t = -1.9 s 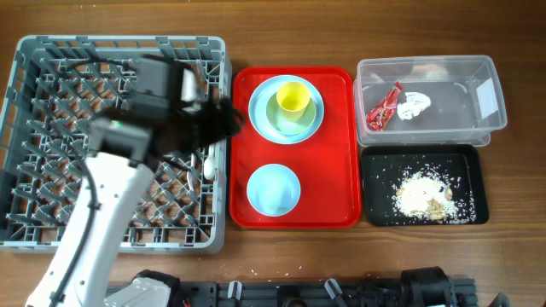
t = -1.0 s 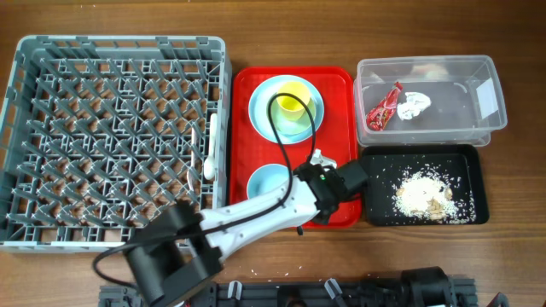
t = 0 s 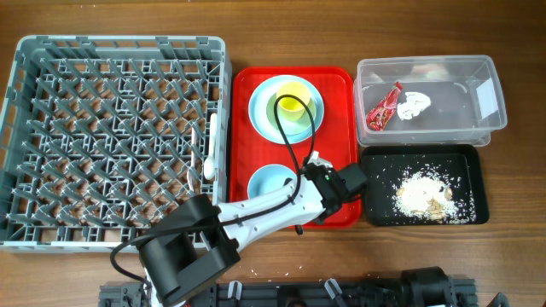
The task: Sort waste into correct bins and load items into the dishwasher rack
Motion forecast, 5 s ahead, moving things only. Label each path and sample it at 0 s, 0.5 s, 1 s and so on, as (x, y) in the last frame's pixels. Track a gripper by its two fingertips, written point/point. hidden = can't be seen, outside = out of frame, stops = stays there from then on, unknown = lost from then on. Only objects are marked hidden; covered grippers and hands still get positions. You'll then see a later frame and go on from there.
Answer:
light blue bowl: (274, 191) (263, 163) (234, 53) (203, 69) (195, 85) (197, 86) (192, 92) (188, 96) stops
yellow cup: (293, 100) (293, 100) (293, 100) (293, 100) (293, 100) (293, 100) (293, 100) (293, 100) (293, 100) (255, 107) (207, 117)
robot's left gripper: (296, 201)/(298, 201) (304, 184)/(304, 184) (224, 33)/(224, 33) (191, 56)/(191, 56) (152, 79)/(153, 74) (204, 68)/(204, 68) (183, 87)/(183, 87) (201, 56)/(220, 51) (304, 90)/(319, 92) (306, 99)/(306, 99) (207, 95)/(207, 95)

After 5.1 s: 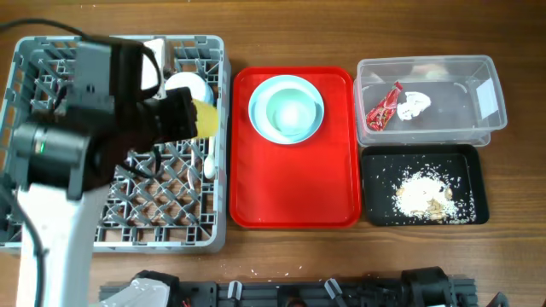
light blue bowl: (188, 96) (188, 96) (188, 96) (188, 96) (188, 96) (187, 95) (186, 93) (183, 90) (180, 86) stops
yellow cup: (198, 119) (196, 162) (178, 172) (176, 171) (173, 170) (173, 168) (173, 165) (175, 163) stops
robot's left gripper: (194, 109)/(194, 109) (183, 155)/(184, 154) (165, 157)/(165, 154) (141, 155)/(144, 136) (163, 162)/(163, 162) (166, 177)/(166, 177) (168, 162)/(169, 161) (152, 151)/(168, 141) (195, 129)/(208, 125) (215, 103)/(224, 100) (215, 112)/(218, 111)

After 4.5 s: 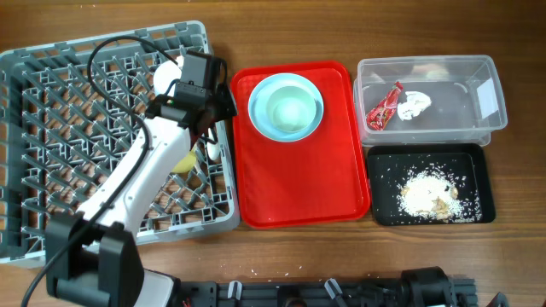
light blue bowl: (177, 83) (178, 87) (179, 91) (181, 93) (185, 90) stops
yellow cup: (180, 158) (178, 162) (177, 166) (176, 169) hidden hidden hidden hidden (169, 161) stops
robot's left gripper: (215, 103)/(224, 100) (215, 112)/(218, 111) (214, 127)/(215, 127) (217, 127)/(217, 127) (219, 122)/(220, 122) (220, 123)/(222, 124) (204, 106)/(220, 108) (269, 173)/(270, 173) (264, 210)/(264, 210) (250, 218)/(250, 218) (249, 217)/(249, 217)

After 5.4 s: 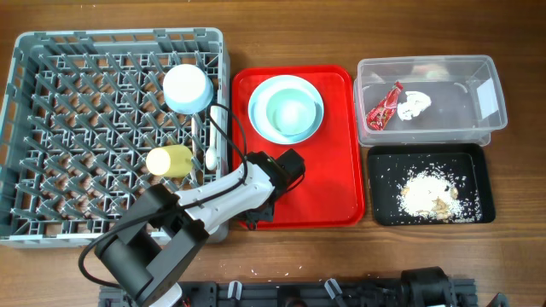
pale green bowl: (291, 112) (291, 112) (282, 108) (271, 104) (195, 67) (136, 62) (124, 88) (123, 98) (119, 101) stops
robot's left gripper: (242, 214)/(242, 214) (274, 163)/(288, 165) (308, 105)/(322, 106) (302, 111)/(303, 111) (209, 21)/(209, 21) (130, 50)/(130, 50) (111, 71)/(107, 64) (83, 95)/(68, 60) (124, 77)/(142, 58) (290, 109)/(314, 109) (307, 122)/(323, 124)

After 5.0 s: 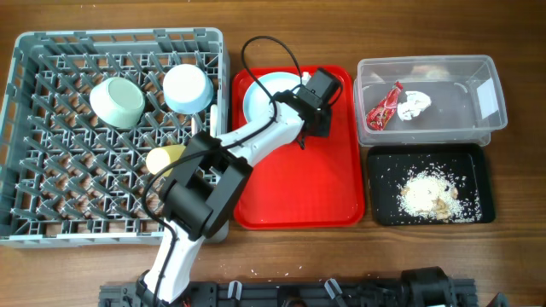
light blue plate: (280, 106) (278, 77) (254, 115) (229, 154) (210, 185) stops
robot's left gripper: (307, 122)/(323, 124) (312, 87)/(312, 87) (237, 144)/(237, 144) (184, 147)/(184, 147) (179, 159)/(181, 156) (126, 143)/(151, 117) (119, 147)/(146, 118) stops
robot's right gripper: outside/(507, 294) outside/(507, 294) outside/(507, 294) outside/(507, 294) outside/(507, 294) outside/(507, 294) outside/(507, 294) outside/(540, 233) (403, 151)/(456, 141) (387, 159)/(434, 153) (386, 159)/(434, 153)

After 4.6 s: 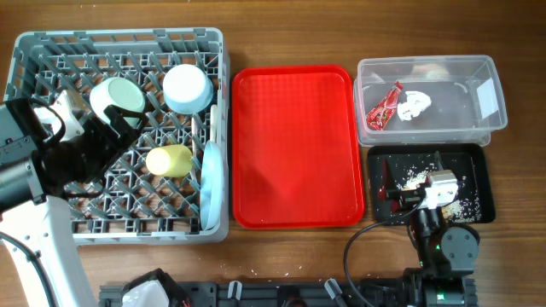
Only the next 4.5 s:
robot's left gripper: (118, 147)/(145, 119) (118, 147)/(145, 119) (130, 152)/(171, 138) (119, 147)/(171, 157) (119, 155)/(161, 149) (130, 166)/(175, 160) (135, 163)/(182, 162) stops

